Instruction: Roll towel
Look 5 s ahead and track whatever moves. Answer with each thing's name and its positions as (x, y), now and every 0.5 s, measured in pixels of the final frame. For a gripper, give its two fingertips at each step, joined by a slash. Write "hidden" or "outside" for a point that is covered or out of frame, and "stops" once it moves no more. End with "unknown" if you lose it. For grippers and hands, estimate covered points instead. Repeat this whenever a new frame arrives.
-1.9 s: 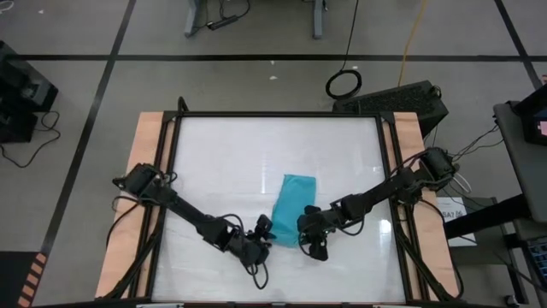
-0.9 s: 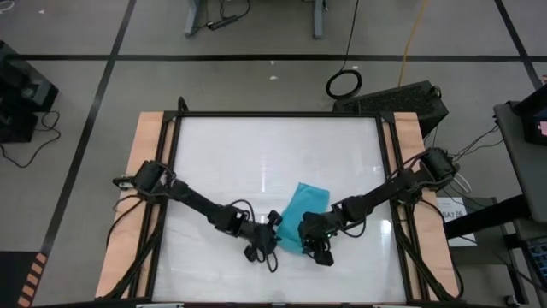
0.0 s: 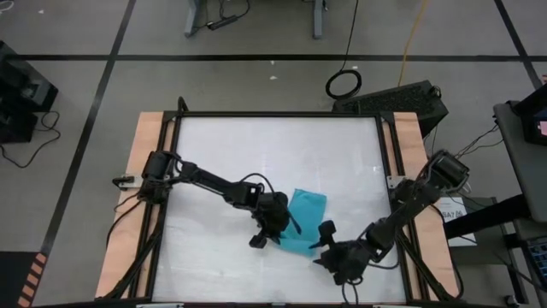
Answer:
teal towel: (303, 223) (302, 224) (299, 226) (297, 229) (300, 231) (304, 233) (308, 235) (311, 236) (313, 237) (310, 232) (301, 223)
robot's left gripper: (280, 243)/(280, 244) (278, 246)/(278, 247) (276, 250)/(275, 251) (273, 253)/(273, 253) (281, 247)/(274, 255) (277, 261)/(267, 268) (287, 257)/(278, 263) (287, 253)/(278, 259) (287, 251)/(286, 252) (280, 250)/(280, 251) (274, 245)/(274, 246)
robot's right gripper: (313, 260)/(310, 247) (305, 266)/(303, 253) (299, 265)/(300, 251) (302, 262)/(303, 257) (304, 263)/(305, 263) (310, 266)/(310, 266) (311, 268)/(311, 267) (311, 268)/(311, 268) (312, 274)/(314, 270) (325, 256)/(330, 248) (321, 233)/(324, 229)

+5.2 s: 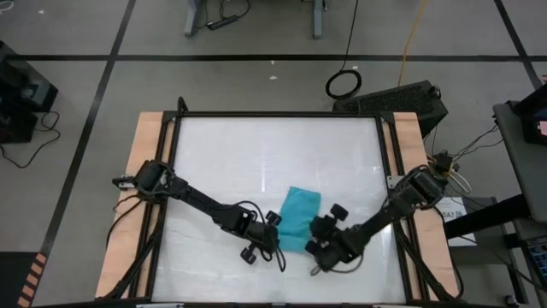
teal towel: (297, 219) (285, 209) (286, 209) (286, 211) (286, 212) (286, 213) (289, 214) (294, 216) (296, 218) stops
robot's right gripper: (314, 223)/(317, 219) (303, 203)/(305, 199) (303, 215)/(305, 204) (299, 243)/(299, 232) (302, 241)/(300, 230) (303, 236)/(304, 233) (305, 239)/(305, 239) (306, 244)/(306, 244) (307, 248)/(307, 247) (311, 257)/(311, 247) (304, 257)/(303, 244)

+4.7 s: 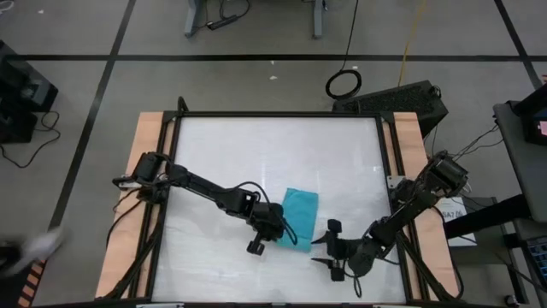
teal towel: (297, 219) (297, 219) (299, 218) (300, 217) (301, 218) (302, 221) (303, 224) (301, 230) (299, 236) stops
robot's left gripper: (277, 240)/(277, 240) (278, 240)/(277, 240) (283, 237)/(282, 239) (284, 232)/(278, 243) (285, 236)/(279, 244) (288, 236)/(280, 247) (285, 240)/(281, 245) (283, 255)/(282, 255) (282, 257)/(281, 258) (289, 252)/(289, 253) (279, 251)/(279, 252)
robot's right gripper: (311, 257)/(311, 243) (303, 254)/(303, 241) (306, 243)/(308, 236) (310, 240)/(310, 239) (309, 246)/(310, 245) (307, 249)/(307, 248) (306, 251)/(307, 250) (307, 254)/(307, 253) (307, 262)/(307, 262) (308, 256)/(308, 256) (311, 266)/(314, 261)

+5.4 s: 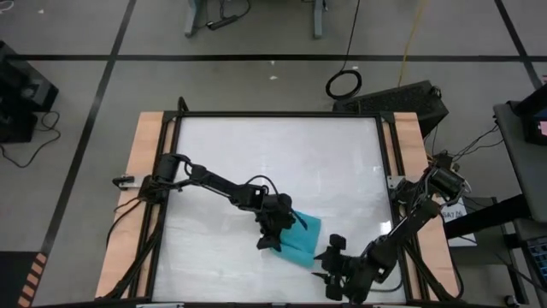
teal towel: (297, 238) (296, 237) (294, 236) (295, 235) (294, 237) (292, 242) (290, 245) (289, 248) stops
robot's left gripper: (278, 251)/(278, 252) (279, 250)/(279, 251) (280, 249)/(279, 252) (281, 238)/(275, 247) (288, 243)/(280, 254) (275, 245)/(265, 255) (271, 249)/(267, 254) (269, 249)/(262, 258) (272, 236)/(263, 248) (280, 245)/(270, 255) (273, 250)/(265, 257)
robot's right gripper: (312, 272)/(314, 259) (307, 271)/(307, 257) (308, 260)/(310, 250) (309, 255)/(309, 254) (304, 262)/(304, 261) (301, 263)/(302, 262) (299, 270)/(299, 269) (299, 275)/(299, 274) (294, 272)/(295, 271) stops

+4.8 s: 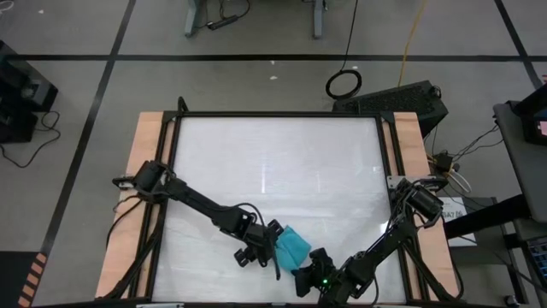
teal towel: (288, 248) (285, 252) (279, 252) (279, 247) (279, 243) (280, 239) (281, 237) stops
robot's left gripper: (275, 247)/(264, 257) (268, 254)/(267, 255) (263, 254)/(262, 255) (262, 248)/(261, 249) (266, 241)/(265, 243) (266, 239)/(265, 241) (274, 229)/(266, 239) (274, 231)/(264, 241) (276, 228)/(268, 239) (269, 232)/(262, 240) (265, 233)/(264, 235)
robot's right gripper: (293, 271)/(294, 271) (294, 276)/(297, 272) (292, 283)/(295, 266) (287, 268)/(289, 253) (293, 260)/(296, 245) (295, 251)/(298, 244) (298, 248)/(298, 248) (296, 252)/(296, 251) (297, 252)/(297, 252) (297, 249)/(297, 249) (301, 243)/(304, 238)

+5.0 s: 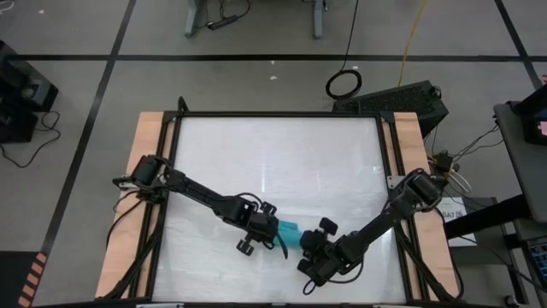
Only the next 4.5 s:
teal towel: (283, 234) (283, 207) (281, 194) stops
robot's left gripper: (265, 233)/(264, 235) (265, 211)/(265, 213) (266, 197)/(266, 201) (265, 188)/(262, 202) (235, 166)/(235, 181) (225, 174)/(227, 186) (226, 176)/(227, 187) (226, 191)/(223, 203) stops
robot's right gripper: (301, 243)/(304, 238) (307, 234)/(314, 223) (311, 235)/(316, 226) (313, 234)/(318, 225) (334, 201)/(337, 190) (343, 190)/(344, 181) (339, 184)/(341, 175) stops

